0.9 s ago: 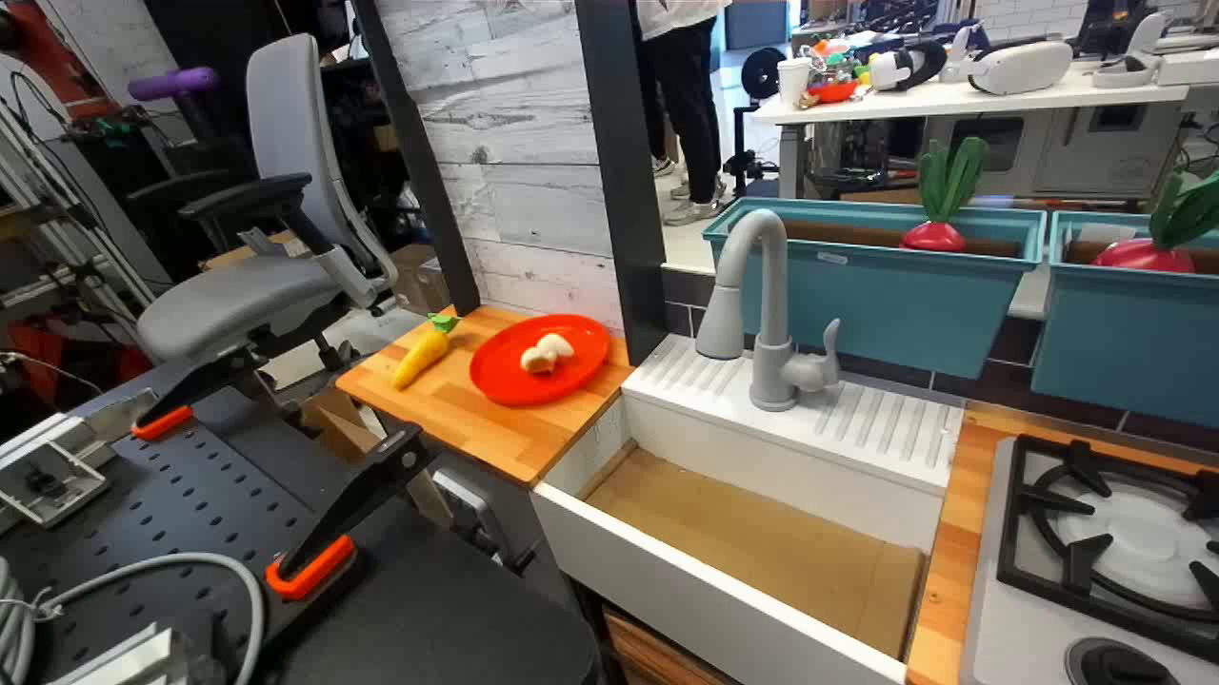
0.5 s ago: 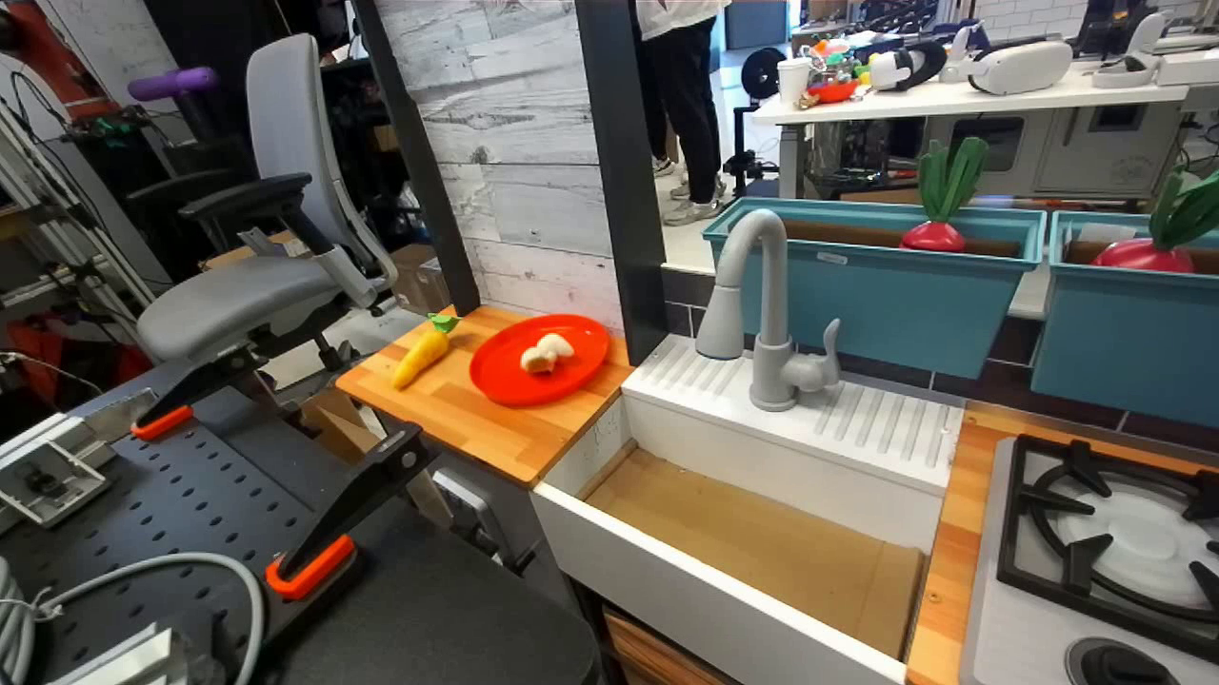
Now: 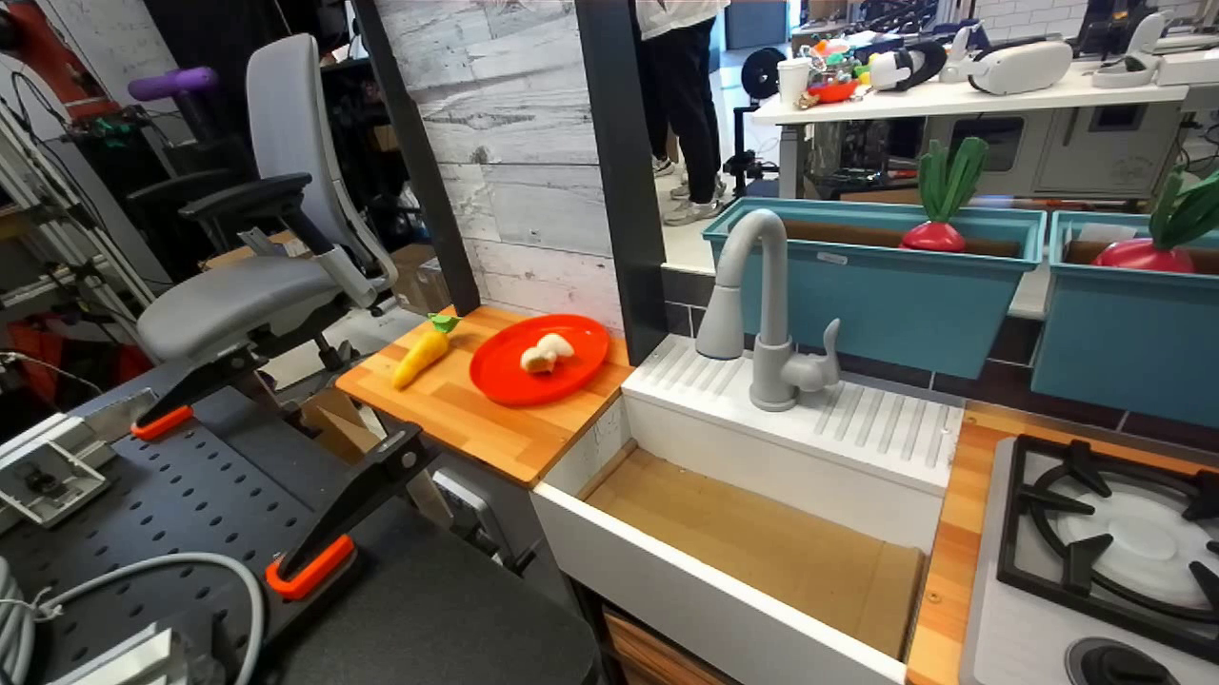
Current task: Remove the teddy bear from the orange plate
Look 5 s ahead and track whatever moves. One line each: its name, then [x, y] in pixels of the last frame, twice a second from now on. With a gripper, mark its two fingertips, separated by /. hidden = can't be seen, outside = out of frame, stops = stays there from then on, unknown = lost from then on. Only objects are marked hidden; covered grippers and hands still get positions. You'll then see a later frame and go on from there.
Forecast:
small cream teddy bear: [547, 352] [547, 352] [547, 352] [547, 352] [547, 352] [547, 352] [547, 352] [547, 352] [542, 348] [534, 351] [529, 378]
gripper: outside outside outside [364, 167]/[324, 140] [466, 267]/[428, 237] [521, 326]/[488, 295] [550, 360]/[518, 330] [552, 375]/[531, 355] [545, 367]/[539, 362] [527, 358]/[522, 353] [533, 379]/[527, 373]

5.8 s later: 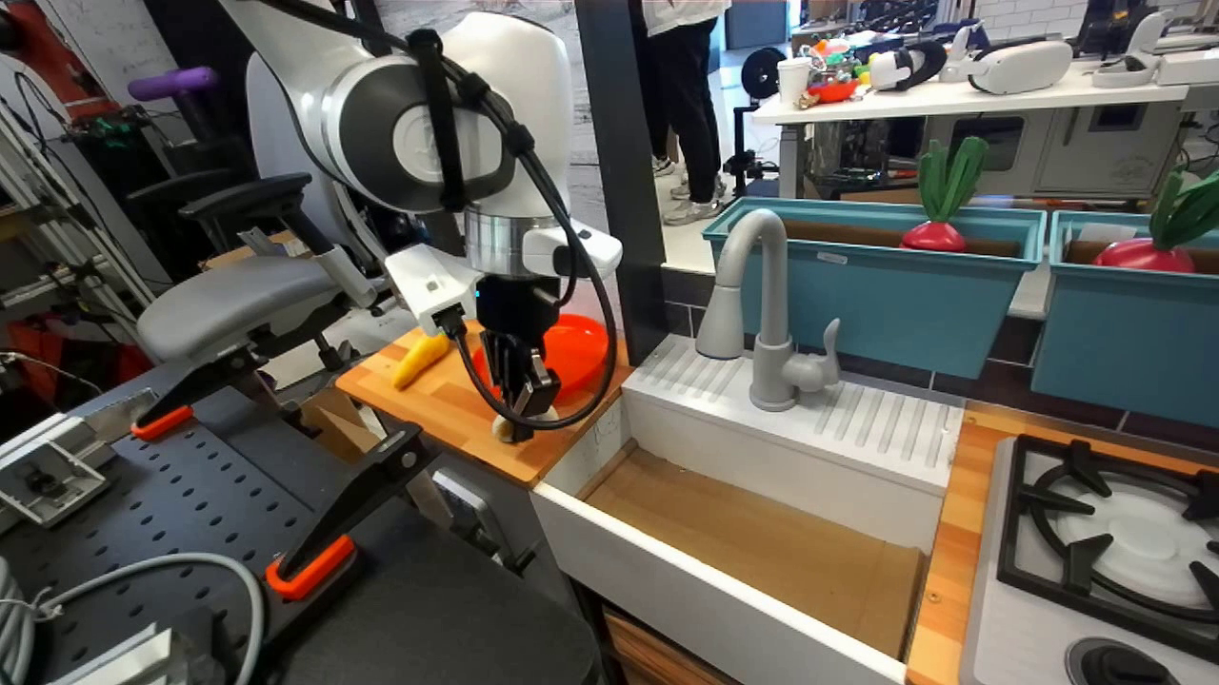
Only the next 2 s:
gripper: [521, 439]/[516, 432] [525, 443]/[519, 435] [537, 436]/[520, 415] [551, 429]/[516, 390] [541, 383]/[499, 347]

